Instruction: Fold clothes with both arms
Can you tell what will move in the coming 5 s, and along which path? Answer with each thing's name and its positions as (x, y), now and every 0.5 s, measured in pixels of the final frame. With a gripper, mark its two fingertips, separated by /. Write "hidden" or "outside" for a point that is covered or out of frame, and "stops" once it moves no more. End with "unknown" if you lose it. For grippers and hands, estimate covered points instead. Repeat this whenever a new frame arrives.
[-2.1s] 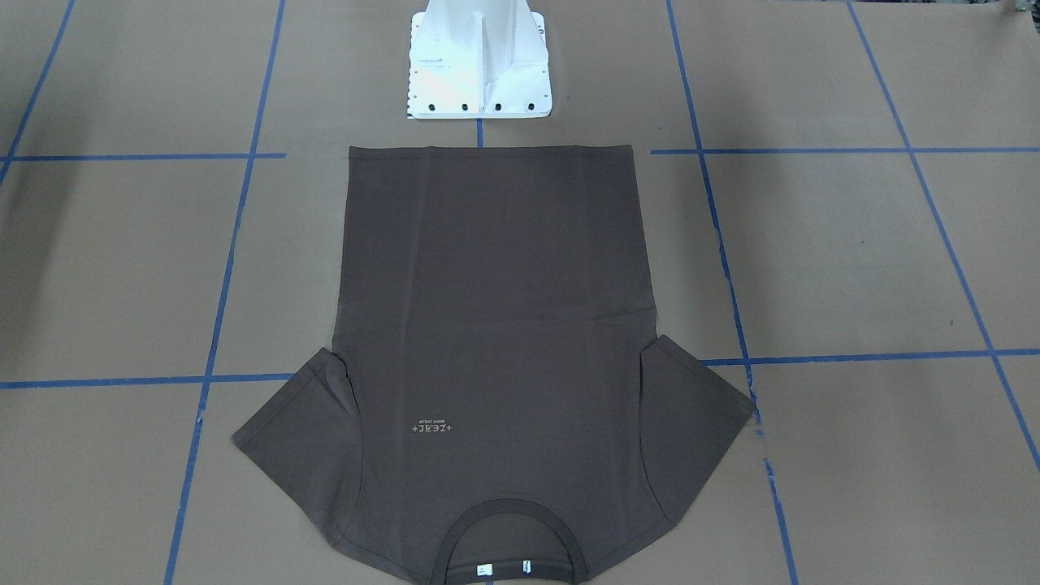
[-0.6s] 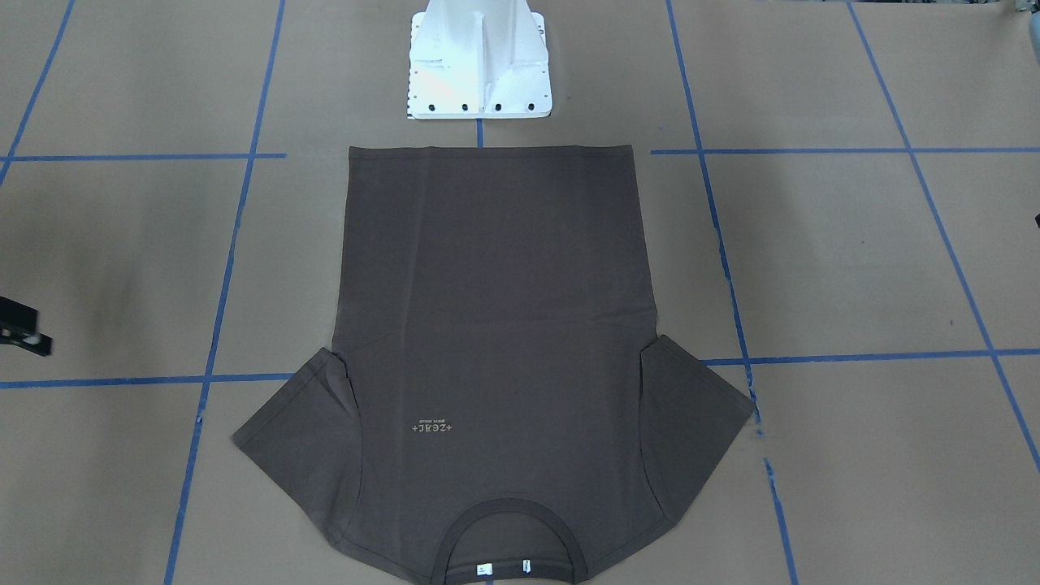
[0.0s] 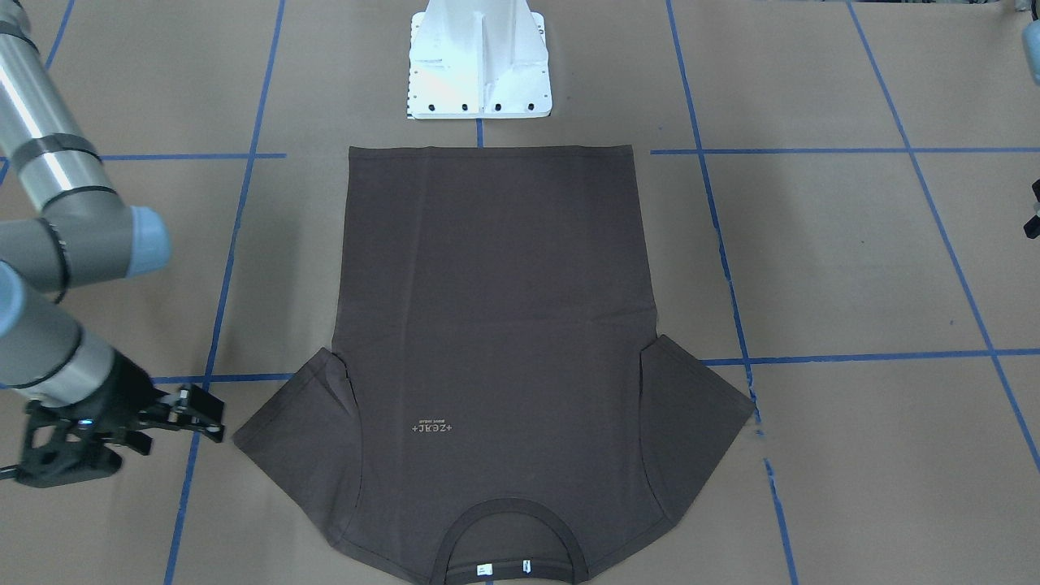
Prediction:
robot's left gripper: outside/(1029, 237) outside/(1029, 238) outside/(1029, 238) outside/(1029, 238) outside/(1029, 238) outside/(1029, 239) outside/(1029, 240) outside/(1021, 239) (1002, 306)/(930, 288) (847, 367)/(791, 368) (788, 406)/(734, 414)
robot's right gripper: (218, 435)/(150, 447) (277, 440)/(214, 445) (277, 436)/(216, 439) (267, 439)/(224, 441) (255, 443)/(249, 443) (311, 447)/(309, 447) (434, 432)/(432, 432) (452, 439)/(431, 444) (439, 410)/(374, 417) (354, 356)/(284, 352) (334, 348)/(264, 344)

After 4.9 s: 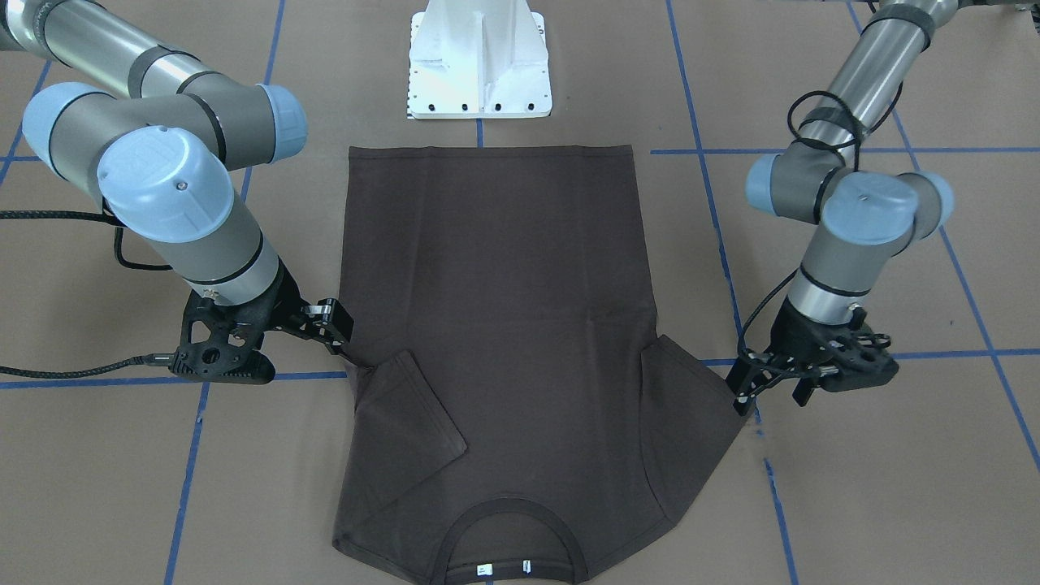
robot's left gripper: (797, 402)/(742, 409) (778, 409)/(725, 417) (772, 409)/(721, 417) (764, 408)/(718, 414) (745, 413)/(729, 415) (714, 411)/(712, 412) (625, 435)/(624, 435) (584, 449)/(579, 450) (586, 428)/(540, 434) (631, 337)/(571, 335) (680, 273)/(620, 267)
robot's right gripper: (335, 347)/(265, 343) (336, 350)/(266, 348) (336, 351)/(267, 348) (335, 353)/(265, 351) (334, 354)/(265, 351) (333, 354)/(263, 352) (330, 355)/(261, 353) (330, 354)/(261, 352) (325, 352)/(257, 349) (349, 276)/(288, 270) (384, 178)/(335, 174)

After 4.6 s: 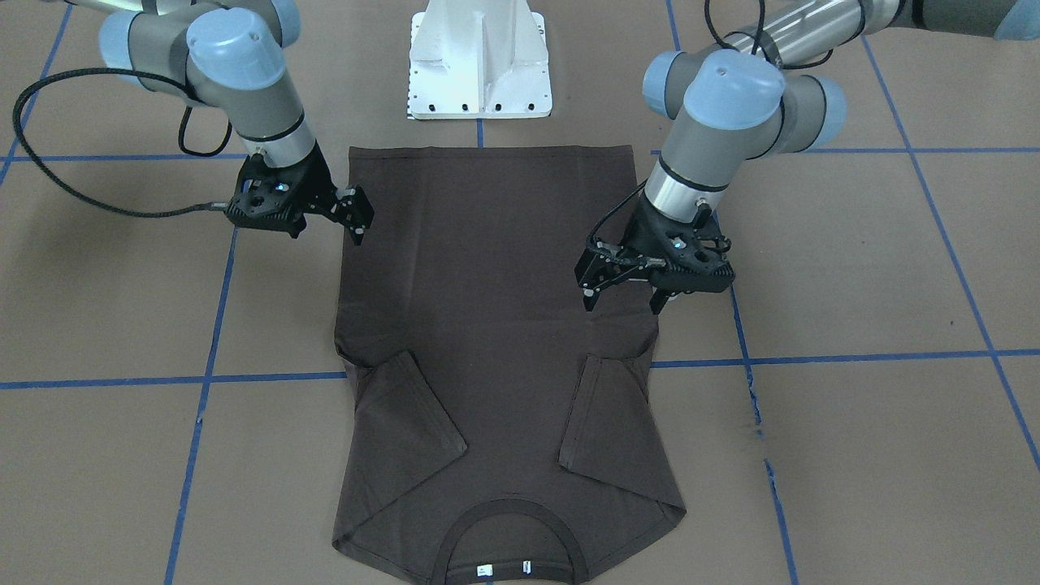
robot's left gripper: (647, 316)/(586, 312) (682, 269)/(622, 264) (684, 267)/(625, 261) (686, 269)/(627, 264) (687, 271)/(627, 266) (688, 272)/(629, 267) (697, 269)/(639, 265) (697, 268)/(639, 264) (660, 224)/(609, 227) (646, 148)/(604, 158) (643, 137)/(605, 153)
robot's right gripper: (357, 246)/(299, 241) (386, 165)/(338, 161) (371, 154)/(325, 149) (374, 147)/(333, 143) (372, 148)/(333, 144) (369, 150)/(337, 146) (355, 152)/(351, 151) (355, 149)/(354, 149) (357, 147)/(356, 147) (360, 145)/(360, 145) (368, 141)/(368, 141)

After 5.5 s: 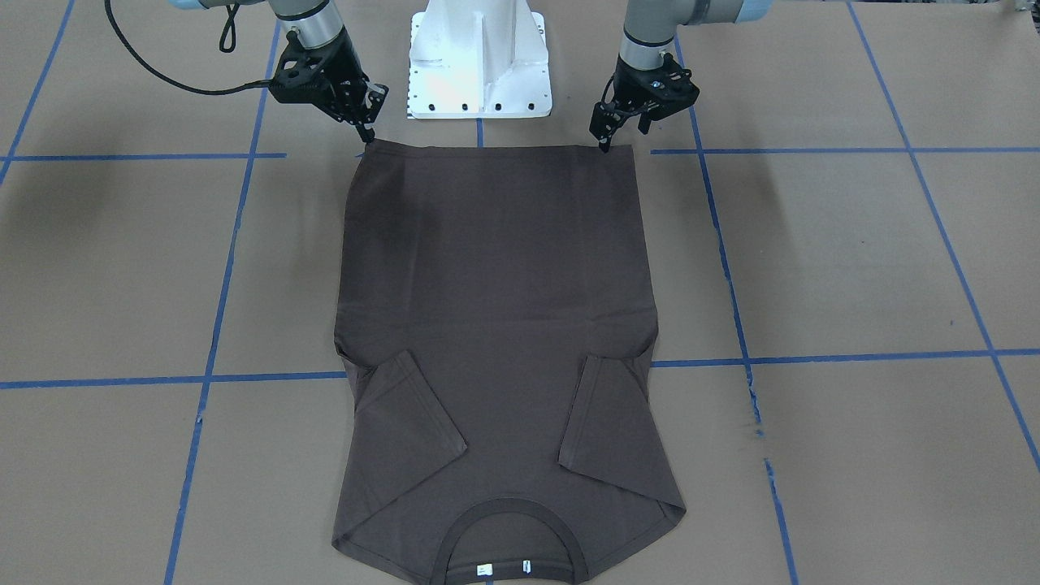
dark brown T-shirt: (501, 369) (501, 369) (501, 369) (501, 369) (501, 368) (501, 367) (500, 344) (500, 311) (499, 277) (503, 292) (508, 314)
robot's left gripper: (640, 134)/(604, 151) (640, 136)/(605, 151) (642, 140)/(608, 155) (642, 144)/(612, 158) (636, 148)/(616, 157) (632, 148)/(617, 155) (623, 150)/(622, 150) (607, 110)/(606, 110) (590, 40)/(589, 40) (607, 64)/(606, 64) (644, 136)/(643, 136)
robot's right gripper: (370, 140)/(370, 140) (370, 141)/(370, 141) (369, 142)/(369, 142) (368, 141)/(368, 141) (368, 140)/(368, 140) (368, 140)/(367, 140) (368, 139)/(367, 139) (359, 113)/(359, 113) (350, 51)/(350, 51) (346, 82)/(346, 82) (332, 195)/(331, 195)

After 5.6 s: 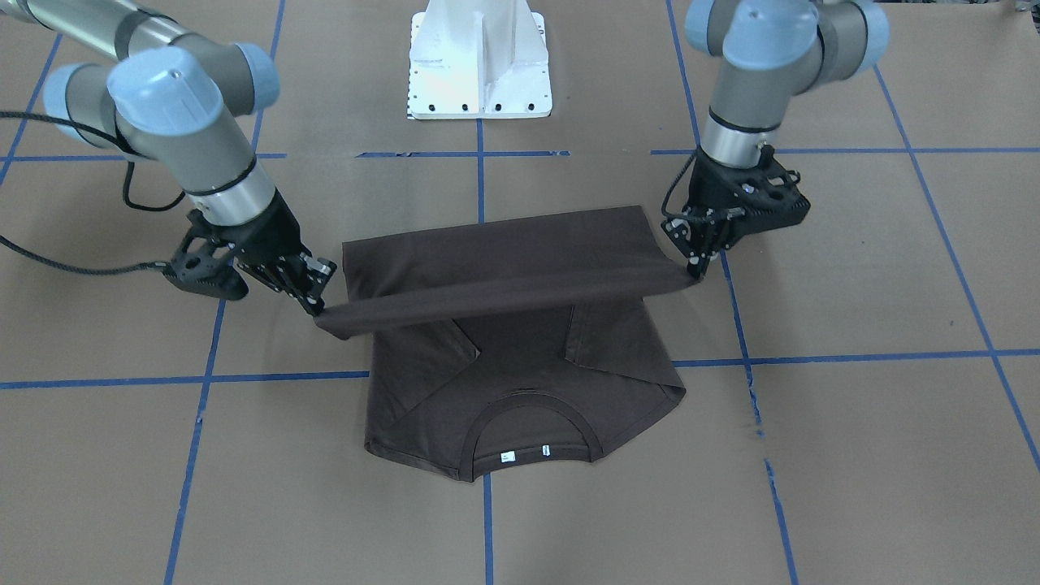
dark brown T-shirt: (514, 340) (514, 344) (515, 350) (514, 355) (514, 357) (514, 358) (514, 358) (515, 359) (515, 359) (512, 358) (472, 326)
robot's left gripper: (695, 276)/(694, 276) (699, 341)/(698, 341) (707, 374)/(706, 374) (713, 389)/(712, 389) (707, 393)/(706, 394) (712, 392)/(694, 396) (727, 374)/(671, 386) (720, 360)/(662, 371) (721, 356)/(662, 367) stops
robot's right gripper: (319, 311)/(318, 311) (348, 378)/(348, 378) (342, 413)/(342, 413) (324, 429)/(324, 429) (336, 431)/(336, 431) (354, 433)/(331, 426) (369, 391)/(315, 379) (368, 304)/(317, 299) (381, 284)/(338, 281) (360, 283)/(360, 283) (331, 252)/(331, 252)

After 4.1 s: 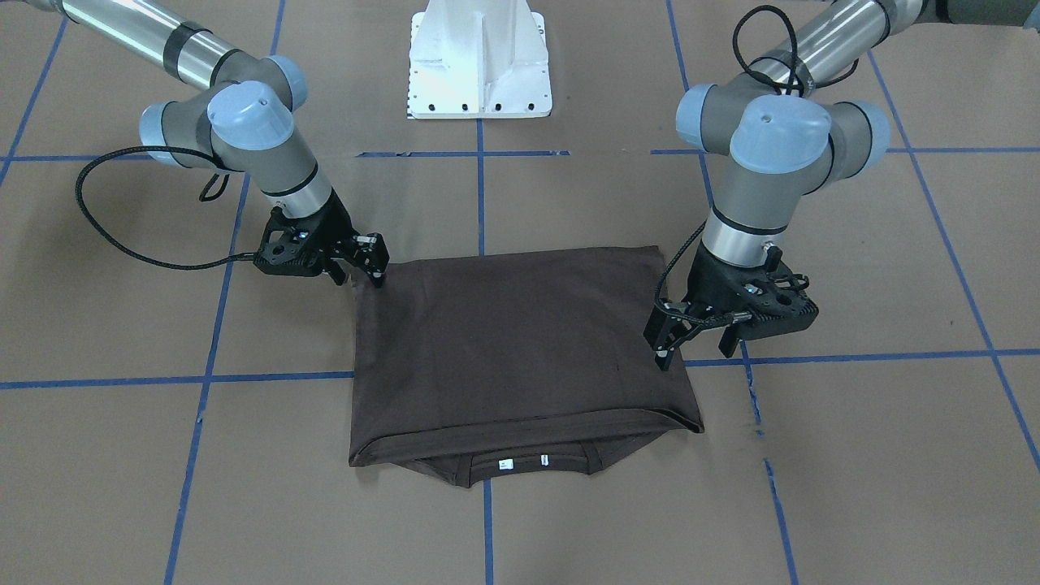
dark brown T-shirt: (515, 359) (512, 358) (463, 318) (411, 273) (391, 254) (387, 250) (387, 250) (387, 250) (387, 250) (407, 261) (430, 273)
robot's left gripper: (721, 356)/(662, 367) (719, 355)/(660, 365) (715, 353)/(656, 363) (705, 342)/(645, 351) (648, 258)/(596, 268) (585, 201)/(547, 218) (570, 212)/(540, 227) (566, 210)/(541, 223) (561, 203)/(539, 215) (549, 210)/(549, 210) (579, 249)/(578, 249)
robot's right gripper: (381, 283)/(340, 281) (359, 283)/(359, 283) (323, 240)/(323, 240) (284, 128)/(283, 128) (322, 126)/(290, 131) (336, 164)/(287, 175) (340, 175)/(291, 187) stops

